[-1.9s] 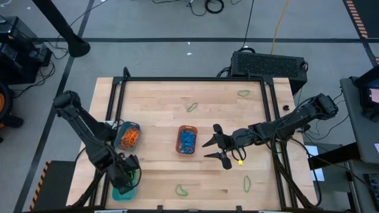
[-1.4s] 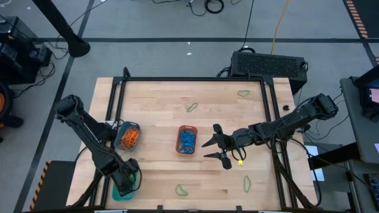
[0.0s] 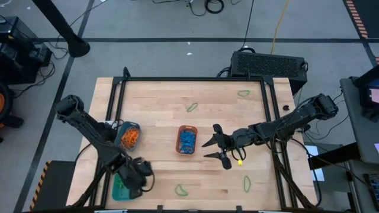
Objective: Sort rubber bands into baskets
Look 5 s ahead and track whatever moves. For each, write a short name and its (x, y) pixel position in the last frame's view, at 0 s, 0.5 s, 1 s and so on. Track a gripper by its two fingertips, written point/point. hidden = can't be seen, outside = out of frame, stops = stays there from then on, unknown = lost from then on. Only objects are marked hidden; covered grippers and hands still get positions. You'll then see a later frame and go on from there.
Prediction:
green rubber band: (181, 191) (181, 191) (181, 191) (182, 191) (179, 191) (163, 191) (145, 189) (127, 184) (126, 181) stops
robot's left gripper: (145, 184)/(145, 186) (177, 181)/(175, 186) (184, 182)/(181, 190) (186, 187)/(182, 196) (184, 191)/(182, 195) (181, 192)/(181, 192) (150, 185)/(150, 186) (128, 180)/(128, 180) (125, 177)/(125, 178) (125, 176)/(125, 177) (124, 173)/(125, 177)

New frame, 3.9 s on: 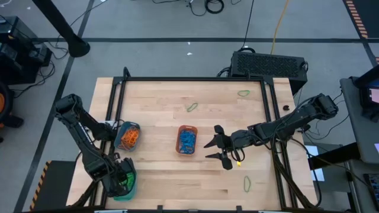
robot's left gripper: (125, 177)/(125, 177) (125, 177)/(125, 178) (125, 175)/(125, 177) (128, 169)/(129, 174) (162, 145)/(163, 149) (177, 133)/(176, 138) (177, 128)/(176, 133) (178, 127)/(177, 131) (176, 118)/(176, 122) (178, 124)/(177, 129) (184, 131)/(183, 135)
robot's right gripper: (205, 156)/(204, 148) (205, 156)/(204, 148) (205, 156)/(204, 148) (205, 156)/(204, 148) (205, 154)/(204, 146) (217, 123)/(220, 116) (232, 97)/(238, 93) (234, 95)/(240, 93) (238, 95)/(239, 95) (233, 98)/(233, 98) (206, 121)/(206, 121)

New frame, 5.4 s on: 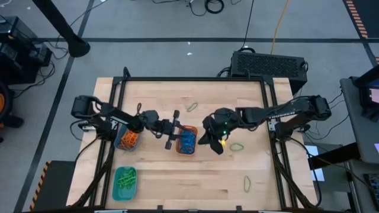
green rubber band: hidden (196, 141) (195, 140) (195, 140) (192, 141) (181, 148) (151, 162) (132, 175) (128, 177) stops
robot's left gripper: (191, 132)/(190, 137) (196, 137)/(194, 144) (198, 135)/(196, 142) (198, 137)/(197, 142) (197, 140)/(197, 140) (186, 144)/(186, 144) (154, 160)/(154, 160) (130, 177)/(130, 177) (122, 179)/(122, 180) (120, 174)/(120, 176) (121, 172)/(122, 177)
robot's right gripper: (198, 142)/(198, 142) (197, 145)/(197, 145) (196, 144)/(196, 144) (195, 142)/(195, 142) (195, 142)/(195, 141) (201, 145)/(200, 139) (203, 149)/(202, 142) stops

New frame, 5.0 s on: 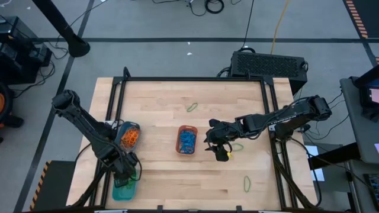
green rubber band: (237, 147) (237, 147) hidden hidden hidden hidden hidden (209, 150) stops
robot's left gripper: (121, 172)/(122, 177) (149, 152)/(149, 157) (176, 147)/(174, 152) (176, 143)/(175, 149) (176, 146)/(174, 151) (176, 146)/(174, 151) (179, 147)/(177, 152) (193, 151)/(191, 156) (205, 148)/(204, 153) (209, 146)/(207, 150) (208, 146)/(207, 150)
robot's right gripper: (205, 150)/(204, 143) (206, 150)/(206, 143) (228, 148)/(230, 142) (237, 149)/(238, 142) (244, 152)/(245, 146) (244, 151)/(244, 150) (229, 154)/(229, 154) (213, 156)/(213, 156) (212, 156)/(212, 156) (212, 155)/(212, 155) (211, 153)/(211, 153)

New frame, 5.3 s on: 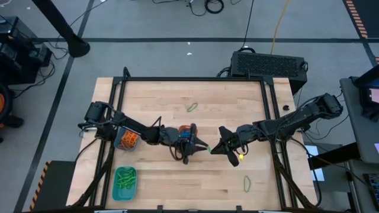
green rubber band: (208, 150) (206, 149) (192, 153) (158, 166) (134, 176) hidden hidden (127, 180) stops
robot's left gripper: (208, 145)/(207, 149) (208, 145)/(208, 145) (198, 150)/(198, 150) (159, 160)/(159, 160) (131, 173)/(131, 173) (122, 179)/(122, 179) (125, 174)/(126, 179) (138, 167)/(138, 172) (173, 153)/(171, 159) (177, 151)/(175, 157) (178, 150)/(175, 156)
robot's right gripper: (211, 153)/(211, 153) (211, 154)/(211, 153) (213, 157)/(211, 150) (213, 158)/(211, 151) (216, 162)/(213, 155) (217, 161)/(214, 154) (217, 161)/(214, 154) (221, 169)/(219, 163) (235, 178)/(238, 175) (244, 178)/(250, 176) (245, 179)/(251, 177)

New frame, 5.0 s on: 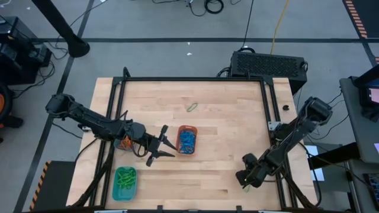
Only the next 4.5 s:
green rubber band: (247, 185) (238, 176) (230, 168) (210, 153) (208, 150) (207, 149) (206, 148) (196, 151) (150, 167) (132, 180)
robot's left gripper: (178, 150)/(175, 156) (177, 151)/(175, 157) (183, 157)/(180, 163) (201, 156)/(199, 162) (206, 153)/(204, 159) (206, 153)/(205, 158) (206, 154)/(206, 154) (199, 155)/(199, 155) (153, 168)/(153, 168) (129, 188)/(129, 188)
robot's right gripper: (245, 179)/(251, 177) (246, 180)/(246, 180) (230, 166)/(230, 166) (211, 152)/(211, 152) (208, 147)/(208, 147) (207, 144)/(207, 144) (207, 147)/(207, 146) (209, 156)/(209, 147) (209, 153)/(208, 143) (204, 130)/(205, 122)

